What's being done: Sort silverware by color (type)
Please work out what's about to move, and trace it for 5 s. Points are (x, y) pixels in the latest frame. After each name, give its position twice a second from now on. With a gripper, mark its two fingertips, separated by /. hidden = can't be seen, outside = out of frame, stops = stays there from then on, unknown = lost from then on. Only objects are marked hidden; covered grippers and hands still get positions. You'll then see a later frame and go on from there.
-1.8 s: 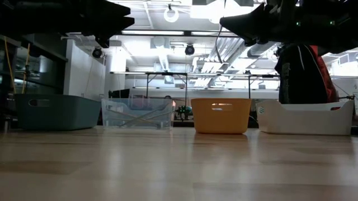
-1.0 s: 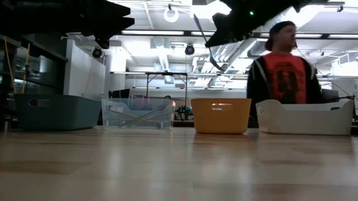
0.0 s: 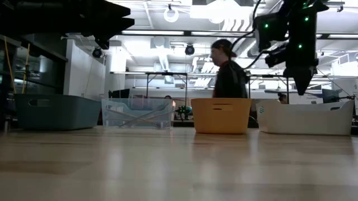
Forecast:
robot's left gripper: (134, 21)/(130, 12) (134, 21)/(131, 13) (134, 22)/(131, 13) (134, 21)/(131, 13) (134, 22)/(131, 12) (135, 26)/(133, 18) stops
robot's right gripper: (301, 95)/(301, 95) (299, 99)/(299, 99) (301, 100)/(301, 99) (298, 84)/(299, 84) (234, 36)/(234, 39) (228, 3)/(226, 7) (221, 20)/(219, 22) (221, 19)/(219, 22) outside outside outside

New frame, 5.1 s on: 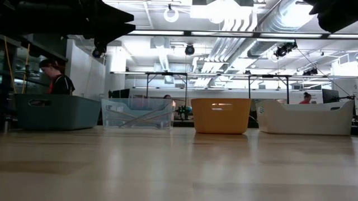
robot's left gripper: (135, 27)/(134, 19) (135, 27)/(134, 18) (135, 27)/(134, 18) (135, 28)/(134, 20) (135, 28)/(134, 20) (135, 28)/(134, 21) (135, 28)/(133, 20) (135, 28)/(133, 20) (135, 28)/(134, 20) (135, 28)/(134, 20) (130, 10)/(128, 3)
robot's right gripper: outside outside outside (226, 50)/(226, 51) (216, 26)/(214, 29) (208, 23)/(206, 26) stops

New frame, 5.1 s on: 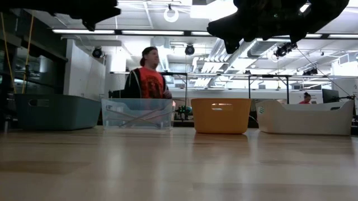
robot's left gripper: (123, 11)/(121, 4) (96, 16)/(89, 9) (91, 32)/(84, 25) (93, 38)/(87, 33) (93, 43)/(87, 38) (93, 44)/(86, 39) stops
robot's right gripper: (209, 26)/(207, 30) (209, 28)/(207, 31) (209, 29)/(207, 32) (209, 30)/(207, 33) (215, 32)/(213, 35) (233, 25)/(231, 29) (257, 45)/(254, 49) (275, 46)/(271, 50) (277, 58)/(273, 61) (274, 93)/(273, 95) (274, 93)/(273, 95)

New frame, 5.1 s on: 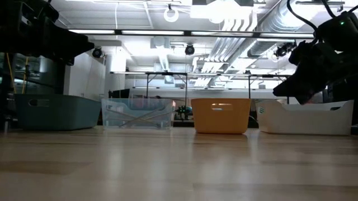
robot's right gripper: (274, 92)/(273, 95) (273, 63)/(272, 67) (276, 51)/(274, 55) stops

